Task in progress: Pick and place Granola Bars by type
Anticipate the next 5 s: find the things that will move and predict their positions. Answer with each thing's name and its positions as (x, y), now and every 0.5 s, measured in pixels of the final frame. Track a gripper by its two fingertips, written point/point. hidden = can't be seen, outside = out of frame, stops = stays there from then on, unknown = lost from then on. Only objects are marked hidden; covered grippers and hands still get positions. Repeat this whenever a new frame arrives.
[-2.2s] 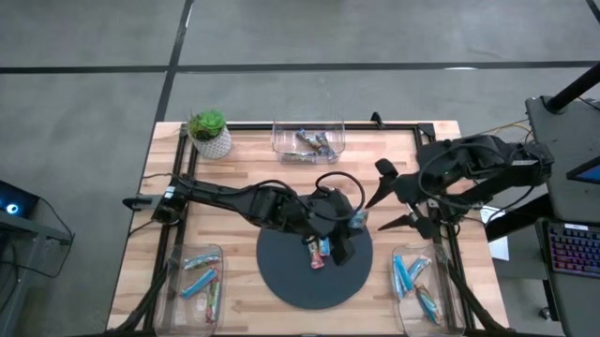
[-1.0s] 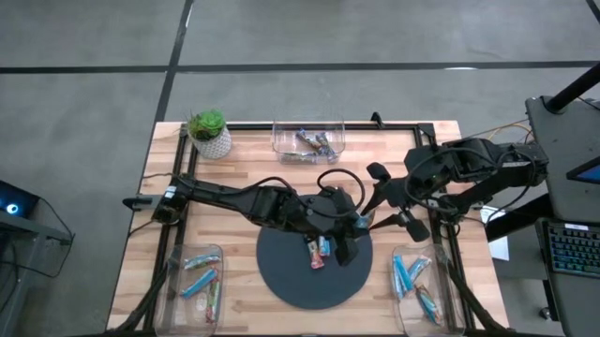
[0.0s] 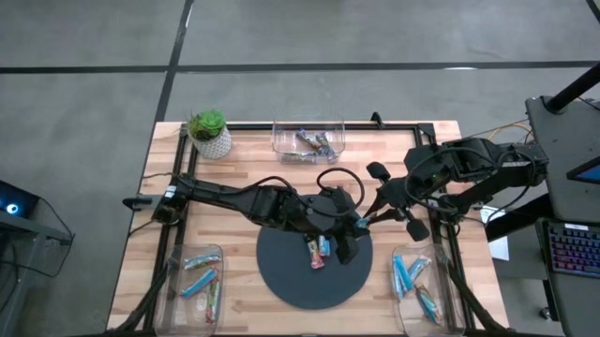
light blue granola bar: (363, 222) (371, 225) (378, 228) (392, 231) (413, 247) (422, 271) (425, 288) (424, 301) (417, 307) stops
robot's left gripper: (365, 223)/(367, 228) (360, 217)/(368, 230) (347, 225)/(354, 238) (338, 231)/(345, 244) stops
robot's right gripper: (366, 224)/(365, 221) (367, 224)/(365, 221) (370, 225)/(369, 222) (394, 225)/(393, 223) (415, 240)/(414, 237) (426, 262)/(425, 260) (434, 292)/(433, 290) (435, 294)/(434, 292) (434, 295)/(431, 286) (435, 295)/(431, 286) (425, 290)/(421, 283)

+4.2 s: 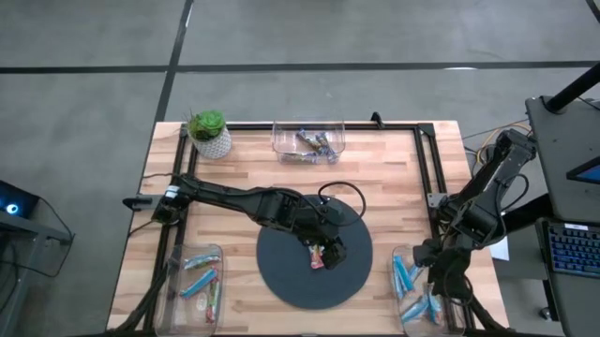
robot's left gripper: (337, 233)/(344, 246) (337, 230)/(344, 244) (332, 230)/(339, 244) (316, 227)/(319, 242) (309, 226)/(305, 241) (307, 231)/(298, 243) (322, 236)/(312, 246) (320, 230)/(311, 241) (319, 233)/(310, 243) (315, 236)/(304, 244) (314, 237)/(304, 245)
robot's right gripper: (434, 296)/(431, 285) (434, 296)/(430, 287) (419, 282)/(414, 274) (410, 267)/(406, 258) (396, 253)/(395, 245) stops

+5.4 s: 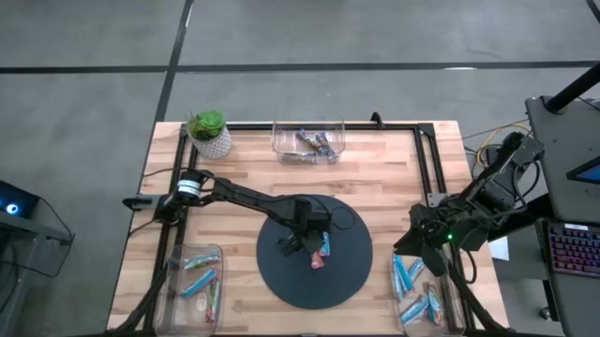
pink granola bar: (314, 252) (315, 250) (316, 249) (320, 247) (317, 245) (304, 258) (250, 259) (217, 269) (204, 277) stops
robot's left gripper: (315, 236)/(305, 244) (316, 234)/(306, 243) (311, 236)/(307, 239) (317, 233)/(314, 235) (301, 233)/(299, 237) (281, 253)/(281, 257) (235, 255)/(236, 259) (200, 280)/(203, 282) (190, 294)/(194, 295) (190, 291)/(194, 293) (190, 283)/(194, 284)

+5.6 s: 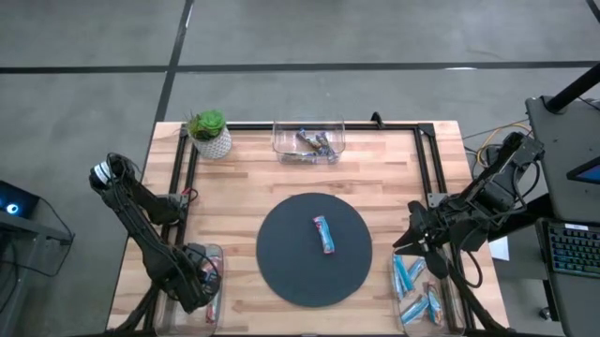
robot's left gripper: (190, 283)/(195, 284) (185, 282)/(196, 286) (189, 287)/(200, 291) (200, 292)/(203, 293) (186, 278)/(186, 278) (228, 231)/(228, 231) (240, 213)/(240, 213) (255, 195)/(255, 195) (261, 177)/(261, 177) (254, 190)/(254, 190) (240, 188)/(240, 188)
robot's right gripper: (395, 253)/(394, 248) (395, 252)/(394, 248) (395, 253)/(394, 247) (395, 252)/(394, 248) (395, 252)/(394, 248) (388, 242)/(387, 238) (381, 233)/(381, 229) (378, 228)/(378, 224) (372, 214)/(372, 210) (351, 214)/(352, 209) (327, 219)/(330, 214)

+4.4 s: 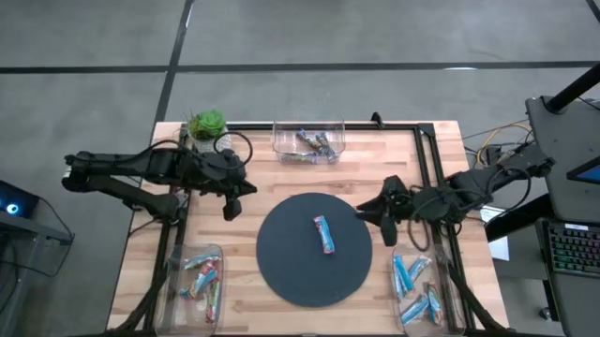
robot's left gripper: (256, 189)/(256, 189) (242, 188)/(242, 188) (238, 188)/(238, 188) stops
robot's right gripper: (357, 215)/(358, 209) (332, 218)/(335, 212) (322, 224)/(329, 217) (316, 231)/(328, 223) (317, 229)/(328, 223) (319, 234)/(330, 227) (316, 234)/(327, 227) (318, 234)/(329, 228) (315, 235)/(326, 228) (316, 236)/(325, 231) (319, 235)/(322, 233)

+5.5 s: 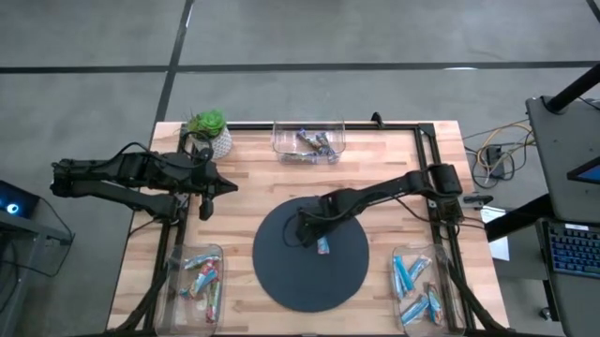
blue and red granola bar: (320, 235) (300, 230) (284, 229) (272, 231) (263, 237) (248, 241) (236, 252) (225, 263) (223, 264) (224, 262) (226, 255)
robot's left gripper: (237, 187)/(237, 187) (237, 187)/(237, 187) (237, 186)/(237, 186) (237, 186)/(237, 186) (237, 181)/(237, 181) (237, 181)/(237, 181) (233, 178)/(233, 178) (224, 172)/(224, 172) (224, 173)/(224, 173) (227, 173)/(227, 173) (235, 172)/(235, 172)
robot's right gripper: (317, 233)/(319, 231) (293, 226)/(296, 224) (280, 224)/(282, 223) (268, 225)/(270, 224) (259, 232)/(260, 231) (240, 238)/(241, 236) (217, 265)/(218, 263) (215, 263)/(215, 261) (216, 261)/(217, 259) (216, 259)/(217, 258) (219, 253)/(219, 250)

